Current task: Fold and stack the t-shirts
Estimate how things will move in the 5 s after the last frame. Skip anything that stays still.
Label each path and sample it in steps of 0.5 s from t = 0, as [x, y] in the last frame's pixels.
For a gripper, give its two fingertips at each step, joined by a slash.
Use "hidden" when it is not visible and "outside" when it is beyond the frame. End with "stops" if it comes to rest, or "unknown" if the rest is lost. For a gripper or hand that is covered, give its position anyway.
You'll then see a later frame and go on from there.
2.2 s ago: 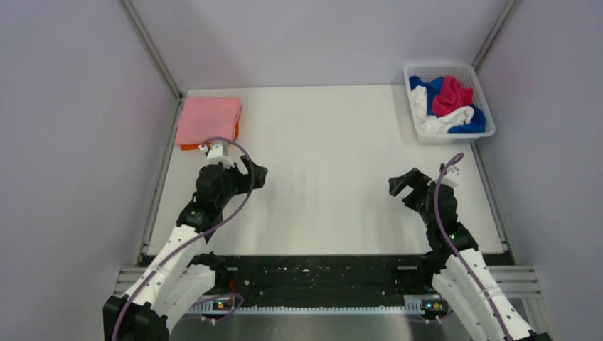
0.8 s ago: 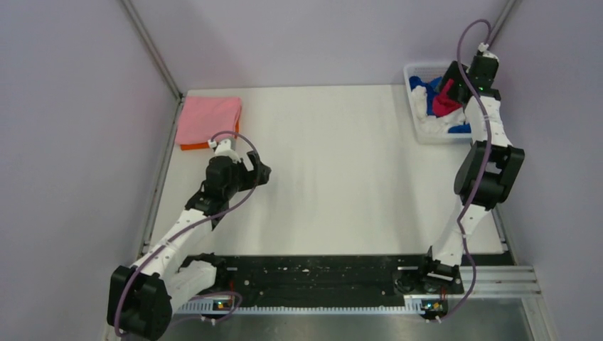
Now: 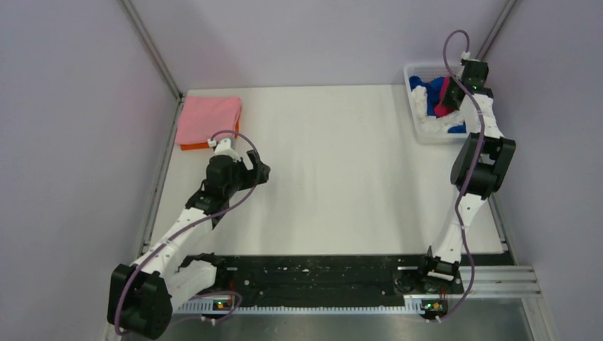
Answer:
crimson t-shirt: [451, 97] [451, 95] [464, 69] [447, 55] [384, 83] [308, 167] [332, 173] [340, 169] stops
robot's left gripper: [246, 174]/[268, 168] [244, 173]/[267, 166] [243, 172]/[266, 166] [243, 171]/[266, 165] [239, 168]/[261, 162] [223, 176]/[245, 165] [238, 190]/[260, 179] [252, 210]/[272, 200] [269, 202]/[280, 197] [280, 191]/[280, 191] [276, 195]/[276, 195]
robot's right gripper: [443, 104]/[447, 105] [455, 83]/[455, 83] outside outside outside [336, 90]/[336, 89] [379, 117]/[380, 117] [376, 140]/[403, 146] [353, 204]/[376, 205] [343, 212]/[362, 209] [342, 207]/[346, 206]

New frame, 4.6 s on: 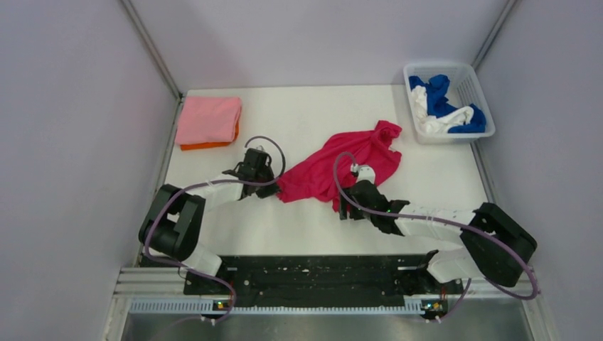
crimson t-shirt: [340, 169] [340, 170] [331, 164] [333, 149] [331, 165] [321, 181] [324, 192] [326, 197] [326, 197] [331, 179] [336, 160]
robot's left gripper: [280, 191]/[280, 191] [275, 192]/[275, 192] [257, 173]/[257, 173] [232, 118]/[232, 118] [195, 126]/[195, 126] [222, 115]/[222, 115] [238, 156]/[258, 143] [255, 167]/[276, 154] [270, 196]/[292, 186] [274, 170]/[294, 158] [259, 169]/[280, 158]
robot's right gripper: [340, 208]/[358, 205] [348, 210]/[348, 210] [387, 185]/[387, 185] [423, 122]/[423, 122] [464, 104]/[464, 104] [405, 80]/[405, 80] [356, 135]/[370, 134] [354, 145]/[379, 149] [352, 197]/[376, 202] [356, 149]/[378, 158] [374, 142]/[398, 151]

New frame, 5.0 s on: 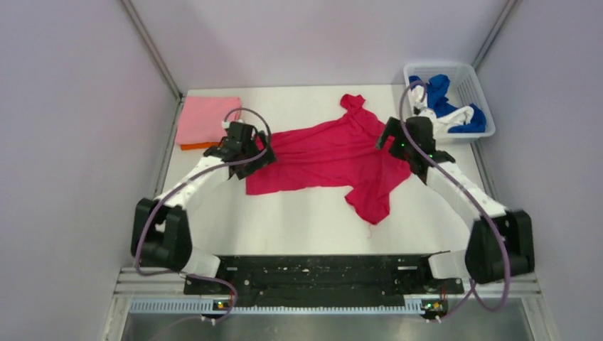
crimson t-shirt: [336, 158] [336, 158] [336, 158] [336, 158] [336, 159] [336, 160] [336, 160] [336, 160] [334, 146] [354, 132] [346, 179]
robot's left gripper: [254, 172]/[276, 160] [230, 200]/[247, 187] [242, 195]/[252, 188] [247, 190]/[254, 186] [253, 190]/[253, 190] [244, 190]/[244, 190] [244, 191]/[244, 191] [243, 189]/[243, 189] [242, 157]/[242, 157] [193, 95]/[193, 95] [143, 113]/[143, 113]
robot's right gripper: [379, 141]/[403, 150] [394, 161]/[417, 175] [394, 164]/[416, 178] [394, 166]/[416, 180] [393, 172]/[416, 186] [367, 209]/[389, 215] [373, 220]/[382, 224] [373, 225]/[376, 226] [391, 161]/[391, 161] [499, 79]/[499, 79] [567, 65]/[567, 65]

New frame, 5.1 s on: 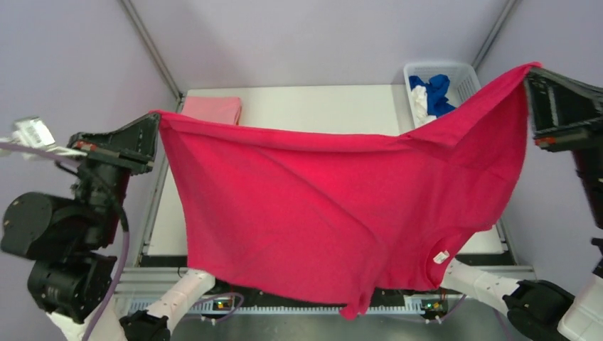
crimson t-shirt: [339, 198] [316, 209] [315, 204] [315, 200] stops
robot's left gripper: [156, 110]/[156, 110] [221, 131]/[221, 131] [230, 137]/[230, 137] [224, 130]/[242, 117] [236, 137]/[255, 123] [249, 142]/[267, 129] [250, 121]/[268, 108] [247, 129]/[267, 116] [263, 176]/[284, 166] [256, 182]/[278, 173] [251, 184]/[274, 175]
robot's right gripper: [527, 63]/[528, 63] [401, 101]/[401, 101] [385, 111]/[385, 111] [372, 101]/[384, 104] [352, 121]/[375, 128] [329, 134]/[349, 138] [330, 139]/[349, 144] [329, 133]/[349, 139] [337, 139]/[359, 143] [330, 133]/[351, 136] [316, 104]/[335, 107]

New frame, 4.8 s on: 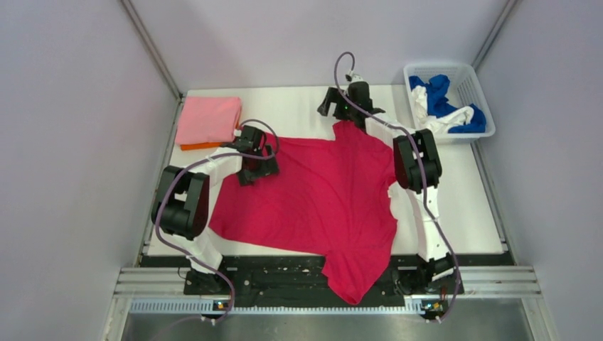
crimson t-shirt: [315, 199] [315, 199] [315, 198] [315, 198] [315, 198] [315, 198] [315, 198] [317, 199] [317, 199] [320, 194] [324, 175]
robot's left gripper: [253, 183]/[276, 174] [250, 178]/[273, 169] [252, 182]/[274, 173] [252, 183]/[274, 173] [251, 184]/[274, 174] [251, 184]/[274, 174] [251, 184]/[274, 174] [250, 184]/[272, 174] [252, 177]/[275, 168] [259, 172]/[281, 165] [264, 152]/[285, 145]
robot's right gripper: [317, 111]/[337, 114] [334, 140]/[356, 143] [364, 176]/[389, 181] [371, 178]/[396, 186] [365, 175]/[389, 182] [365, 174]/[388, 181] [362, 170]/[386, 178] [381, 182]/[407, 190] [371, 171]/[397, 178] [369, 168]/[393, 174] [370, 134]/[393, 140]

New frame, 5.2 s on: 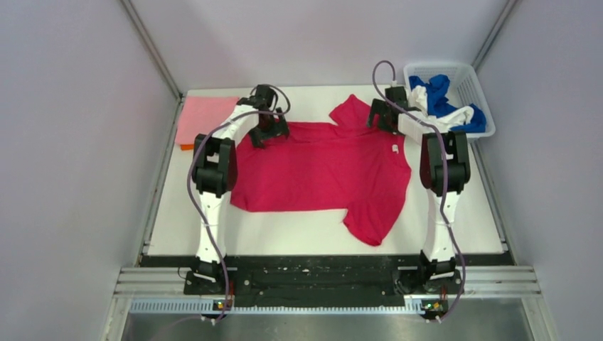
robot's left gripper: [264, 148]/[285, 139] [253, 173]/[275, 162] [234, 216]/[258, 204] [221, 222]/[241, 207] [233, 212]/[236, 208] [235, 207]/[235, 207] [233, 208]/[233, 208] [230, 212]/[230, 212] [228, 230]/[228, 230] [232, 201]/[232, 201] [228, 183]/[228, 183]
robot's right gripper: [370, 127]/[393, 132] [374, 139]/[398, 146] [376, 155]/[399, 164] [375, 163]/[397, 172] [364, 184]/[388, 190] [354, 231]/[374, 229] [359, 239]/[376, 237] [365, 246]/[365, 246] [372, 265]/[372, 265] [371, 212]/[371, 212] [375, 175]/[375, 175]

